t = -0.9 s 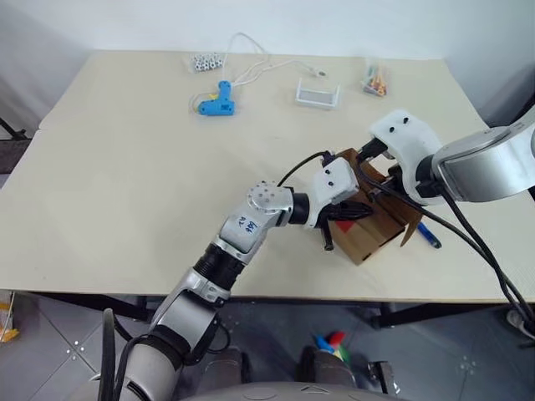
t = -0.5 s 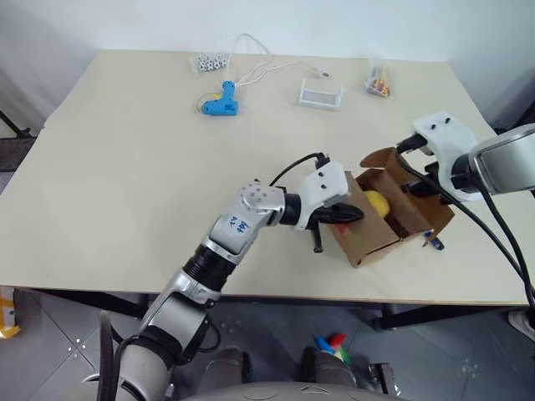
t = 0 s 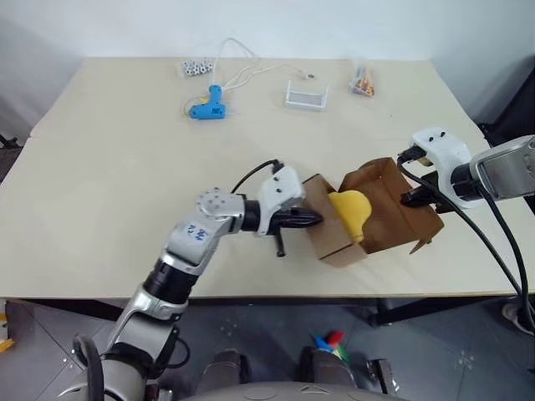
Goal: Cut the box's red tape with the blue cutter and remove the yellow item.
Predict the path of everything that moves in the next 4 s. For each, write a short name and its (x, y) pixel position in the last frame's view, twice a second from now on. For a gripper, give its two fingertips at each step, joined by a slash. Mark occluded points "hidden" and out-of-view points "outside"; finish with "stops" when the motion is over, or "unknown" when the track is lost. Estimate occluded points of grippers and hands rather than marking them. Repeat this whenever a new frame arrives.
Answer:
brown cardboard box: (370, 213) (351, 216) (344, 220) (344, 220) (344, 220) (344, 220) (357, 216) (352, 219) (349, 220)
yellow plush toy: (349, 214) (306, 218) (295, 226) (295, 226) (295, 226) (295, 226) (310, 212) (195, 179) (139, 188)
left gripper: (321, 216)/(323, 220) (280, 222)/(281, 228) (237, 219)/(243, 237) (221, 199)/(227, 228) (268, 181)/(270, 216) (297, 211)/(294, 236) (315, 196)/(314, 211) (185, 170)/(193, 178) (123, 183)/(143, 191)
right gripper: (401, 196)/(401, 201) (383, 206)/(384, 210) (378, 215)/(377, 225) (396, 197)/(391, 236) (406, 183)/(396, 241) (403, 186)/(386, 243) (403, 182)/(384, 238) (357, 175)/(339, 232) (350, 170)/(335, 225)

